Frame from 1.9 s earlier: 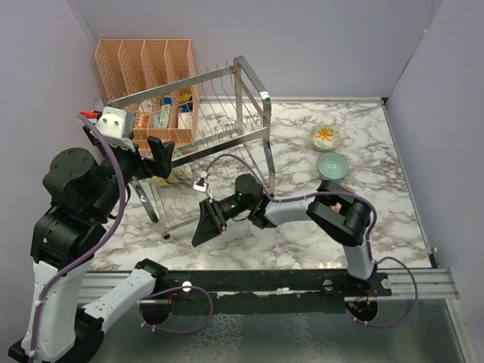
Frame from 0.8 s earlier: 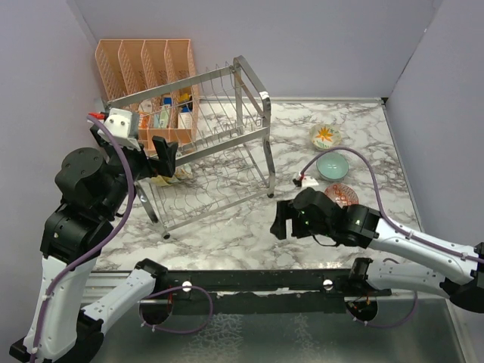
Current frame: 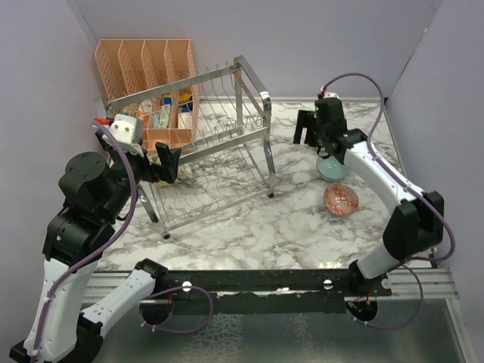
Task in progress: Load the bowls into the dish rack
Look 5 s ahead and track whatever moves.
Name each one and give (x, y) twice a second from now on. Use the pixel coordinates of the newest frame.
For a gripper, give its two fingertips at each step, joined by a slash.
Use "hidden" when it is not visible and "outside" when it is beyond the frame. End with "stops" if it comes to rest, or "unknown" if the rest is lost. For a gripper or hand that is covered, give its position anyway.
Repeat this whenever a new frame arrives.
cream bowl with orange flower: hidden (326, 137) (326, 137) (326, 137) hidden (326, 141) (307, 178) (276, 227) (238, 246) (205, 237) (187, 221)
robot's left gripper: (148, 139)/(181, 148) (151, 140)/(184, 150) (151, 141)/(183, 149) (142, 141)/(176, 148) (133, 138)/(169, 145) (127, 137)/(163, 143) (135, 136)/(170, 141) (140, 131)/(174, 135) (136, 129)/(171, 133) (133, 130)/(168, 134) (127, 131)/(163, 136)
robot's right gripper: (296, 136)/(320, 138) (297, 130)/(319, 129) (302, 140)/(320, 138) (310, 141)/(313, 140) (313, 134)/(315, 134) (313, 128)/(314, 128) (303, 176)/(304, 175) (267, 235)/(267, 234) (230, 255)/(230, 254) (198, 239)/(198, 238) (174, 221)/(174, 221)

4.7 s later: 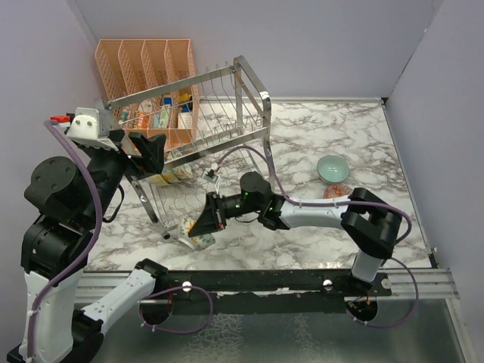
cream bowl with orange flower: (196, 234) (183, 215) (177, 195) (174, 196) (170, 196) (171, 197) stops
robot's left gripper: (129, 129)/(165, 134) (125, 132)/(162, 138) (125, 135)/(161, 140) (125, 135)/(162, 141) (126, 135)/(162, 141) (126, 134)/(163, 141) (126, 134)/(163, 141) (128, 134)/(165, 140) (133, 134)/(168, 139) (134, 135)/(169, 140) (143, 139)/(177, 145)
robot's right gripper: (189, 235)/(189, 235) (171, 214)/(171, 213) (171, 190)/(171, 190) (170, 195)/(170, 196) (166, 192)/(167, 192) (166, 194)/(167, 195) (165, 193)/(166, 195) (173, 195)/(174, 197) (198, 252)/(199, 250) (260, 257)/(267, 255) (276, 220)/(294, 219)

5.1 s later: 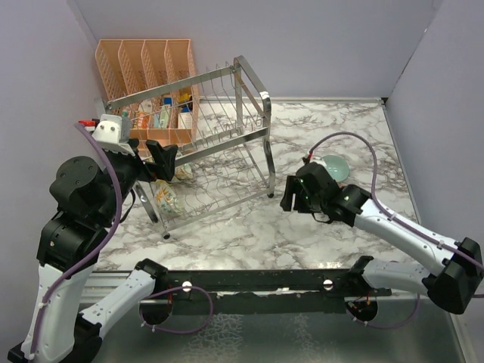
pale green bowl: (333, 169) (333, 169) (333, 169) (333, 169) (334, 169) (336, 169) (335, 157) (328, 165) (285, 225) (235, 252) (199, 238)
robot's left gripper: (144, 139)/(177, 145) (137, 135)/(172, 142) (138, 138)/(173, 145) (135, 137)/(170, 144) (137, 140)/(172, 146) (132, 142)/(167, 148) (132, 142)/(167, 147) (123, 139)/(159, 145) (130, 138)/(165, 142) (130, 136)/(165, 140) (115, 137)/(152, 142)
robot's right gripper: (282, 203)/(300, 203) (320, 164)/(338, 168) (318, 168)/(336, 170) (315, 167)/(324, 167) (317, 170)/(322, 171) (320, 169)/(323, 169) (323, 150)/(324, 151) (318, 160)/(320, 160) (281, 229)/(281, 229) (224, 251)/(225, 250) (194, 230)/(195, 230)

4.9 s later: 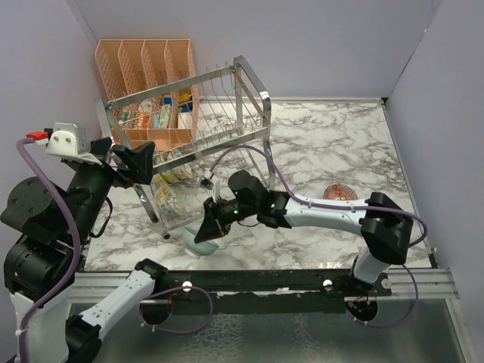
pale green bowl: (200, 241) (194, 229) (191, 209) (189, 198) (186, 193) (185, 192) (185, 194) (182, 196) stops
robot's right gripper: (196, 239)/(196, 238) (193, 222)/(193, 222) (190, 199)/(190, 199) (190, 188)/(190, 188) (188, 183)/(188, 184) (186, 181)/(186, 182) (189, 187)/(189, 188) (189, 188)/(189, 190) (187, 188)/(187, 191) (196, 234)/(197, 234) (258, 247)/(267, 244)

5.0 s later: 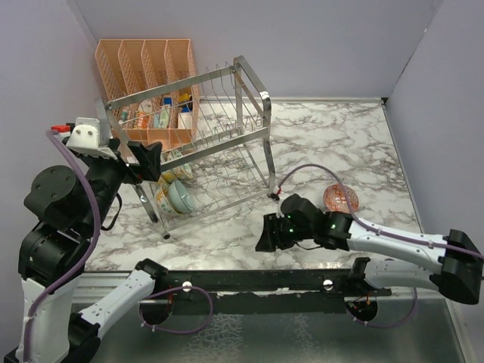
blue zigzag bowl with red interior: (341, 200) hidden (341, 200) (341, 200) (342, 200) (335, 195) (323, 206) (285, 241) (235, 247) (216, 238) (207, 215)
robot's left gripper: (125, 137)/(161, 142) (132, 138)/(167, 144) (131, 139)/(167, 145) (134, 144)/(169, 150) (134, 145)/(169, 151) (133, 146)/(168, 152) (133, 141)/(168, 147) (142, 136)/(176, 140) (142, 137)/(175, 141) (135, 138)/(169, 143) (131, 139)/(166, 144)
robot's right gripper: (257, 247)/(266, 245) (291, 212)/(313, 212) (309, 190)/(331, 191) (317, 199)/(335, 200) (323, 197)/(330, 198) (323, 196)/(324, 196) (310, 199)/(312, 199) (277, 242)/(277, 241) (225, 256)/(225, 255) (206, 239)/(206, 239) (200, 216)/(201, 216)

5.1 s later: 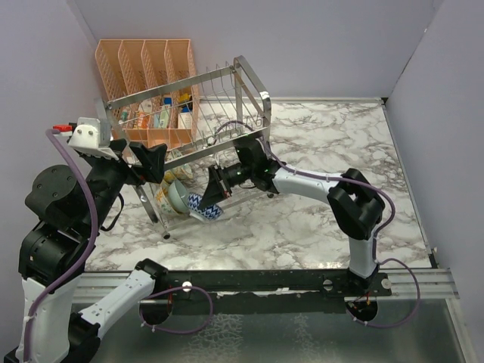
blue zigzag bowl with red interior: (205, 207) (200, 201) (196, 194) (195, 193) (193, 193) stops
robot's left gripper: (131, 139)/(166, 144) (130, 138)/(165, 144) (130, 140)/(165, 146) (128, 141)/(164, 146) (128, 142)/(164, 148) (128, 143)/(164, 148) (130, 143)/(165, 148) (136, 144)/(170, 148) (141, 142)/(173, 137) (129, 138)/(160, 128) (125, 137)/(157, 126)
robot's right gripper: (199, 208)/(199, 208) (196, 195)/(196, 195) (193, 189)/(193, 189) (191, 186)/(191, 187) (192, 187)/(193, 189) (193, 184)/(193, 187) (197, 191)/(196, 192) (217, 235)/(219, 232) (264, 219)/(288, 213) (281, 203)/(309, 199) (282, 204)/(310, 200)

